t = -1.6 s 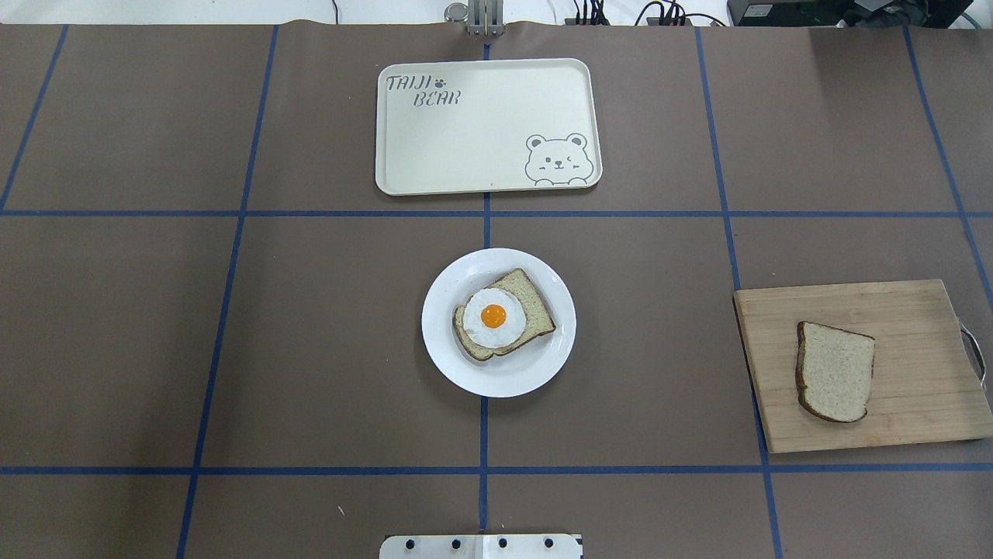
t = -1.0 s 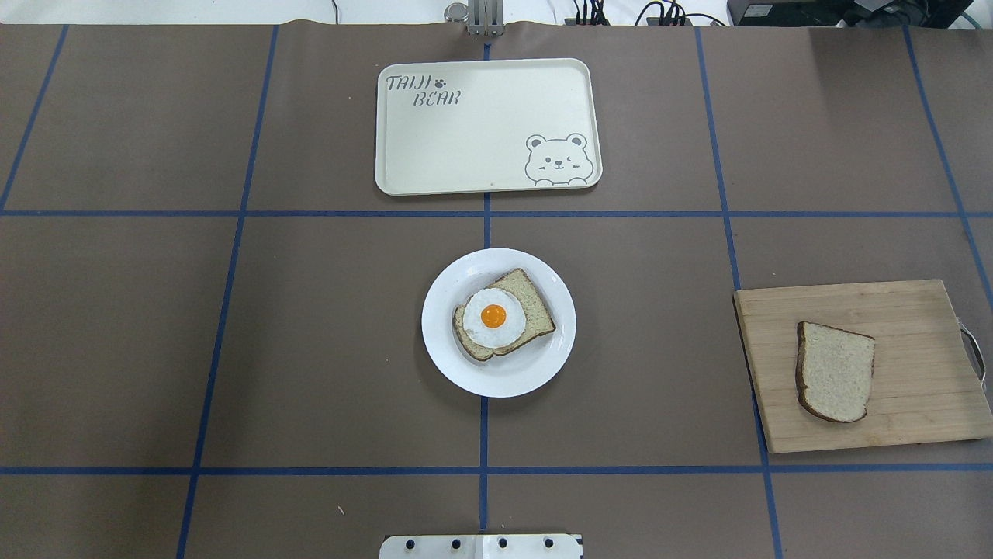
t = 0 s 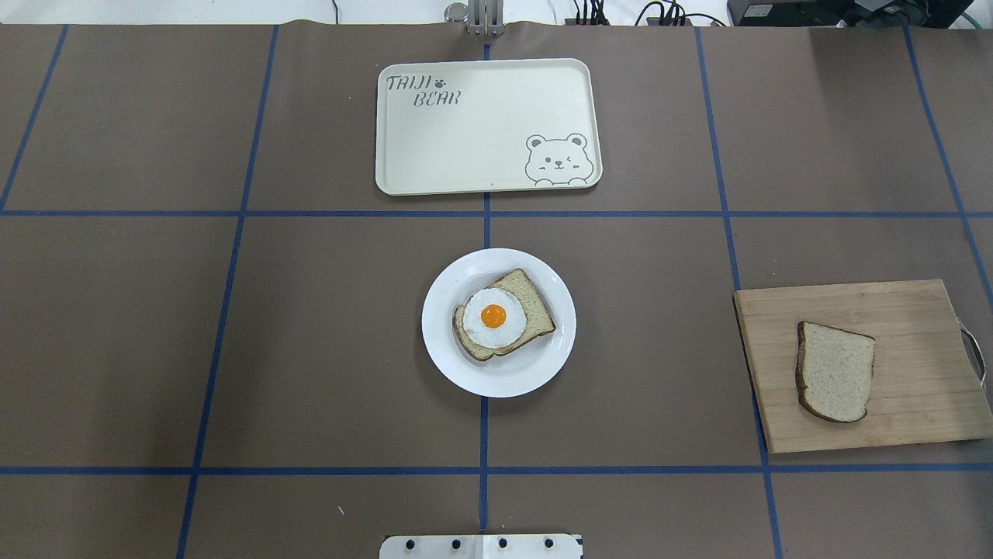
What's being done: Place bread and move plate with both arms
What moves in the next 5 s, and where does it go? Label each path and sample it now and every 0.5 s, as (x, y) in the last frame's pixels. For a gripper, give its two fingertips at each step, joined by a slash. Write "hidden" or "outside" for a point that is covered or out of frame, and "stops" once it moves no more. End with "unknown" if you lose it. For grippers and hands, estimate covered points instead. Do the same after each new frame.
bread slice with dark crust: (836, 371) (836, 371) (836, 371) (836, 371) (836, 372) (836, 374) (839, 379) (837, 376) (830, 354) (796, 316) (715, 260)
robot's right gripper: outside (939, 223)/(983, 233) (873, 272)/(922, 284) (872, 307)/(915, 314) (872, 318)/(899, 322) (874, 327)/(886, 328) (886, 331)/(891, 332) (894, 316)/(896, 316) (886, 289)/(888, 289) (857, 250)/(858, 250) (759, 183)/(760, 184)

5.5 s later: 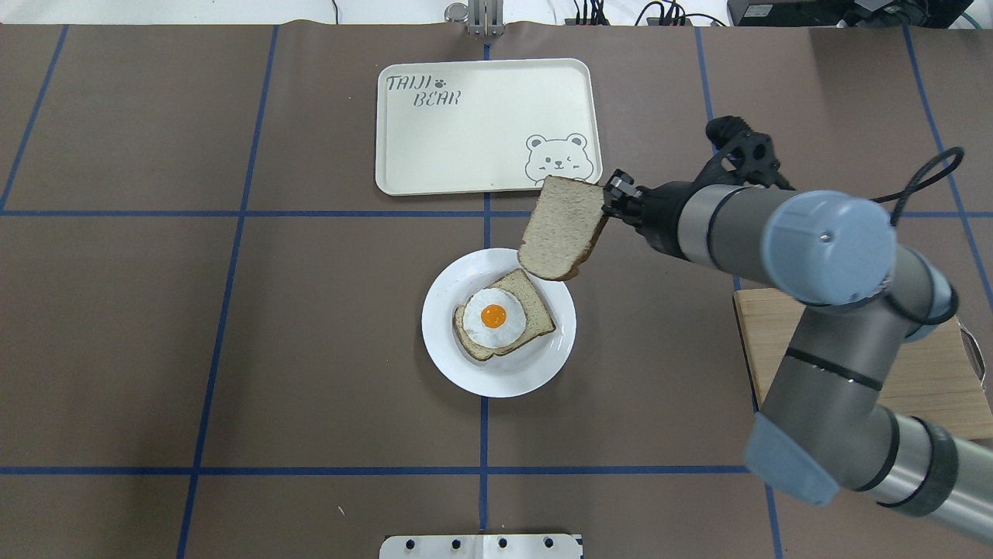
bread slice with dark crust: (563, 227) (511, 260) (490, 292) stops
robot's left gripper: outside outside outside outside outside outside (71, 167)/(114, 166) (241, 235)/(280, 216) (357, 308)/(393, 285) (413, 344)/(439, 322) (432, 344)/(455, 322)
robot's right gripper: (619, 161)/(620, 163) (552, 208)/(553, 209) (526, 252)/(527, 253) (539, 263)/(542, 266) (545, 234)/(589, 262) (637, 163)/(702, 180) (826, 143)/(895, 136) outside outside stops

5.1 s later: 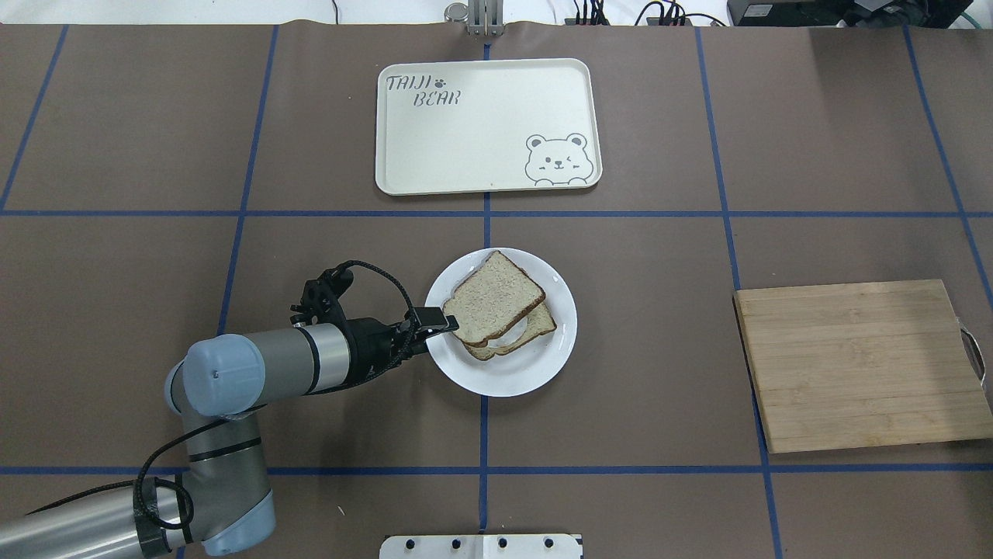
bread slice with dark crust: (493, 298) (495, 297) (496, 297) (496, 297) (504, 297) (510, 266) (500, 182) (487, 114) (477, 96) (469, 101) (469, 102)
white round plate: (500, 321) (501, 321) (503, 320) (503, 320) (509, 321) (519, 291) (515, 204) (502, 130) (492, 108) (485, 109) (484, 110)
yellowish bread slice: (506, 315) (507, 314) (509, 314) (509, 314) (515, 315) (524, 286) (519, 200) (506, 130) (496, 110) (488, 112) (487, 113)
fried egg: (495, 317) (497, 316) (498, 315) (498, 315) (506, 316) (514, 286) (509, 199) (498, 128) (488, 108) (480, 109) (480, 110)
robot's left gripper: (432, 344)/(454, 323) (437, 342)/(453, 326) (441, 341)/(450, 331) (441, 344)/(451, 335) (451, 343)/(453, 341) (461, 328)/(462, 326) (456, 244)/(457, 242) (453, 159)/(453, 156) (449, 142)/(450, 140) (453, 155)/(455, 151) (428, 189)/(458, 159)

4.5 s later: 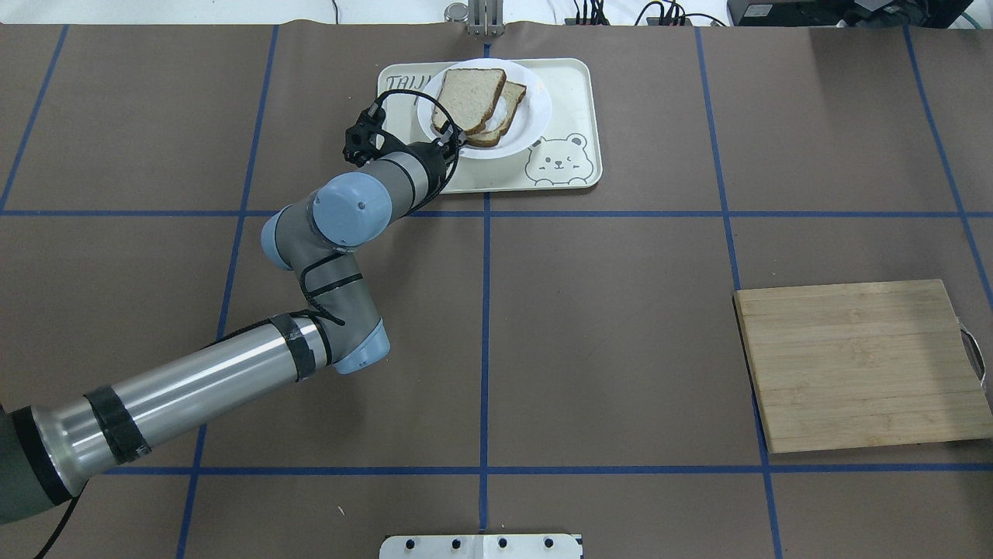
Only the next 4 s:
robot's left gripper: (452, 158)/(456, 151) (424, 192)/(457, 161) (357, 193)/(408, 178) (196, 156)/(255, 171) (5, 151)/(62, 171) outside outside outside outside

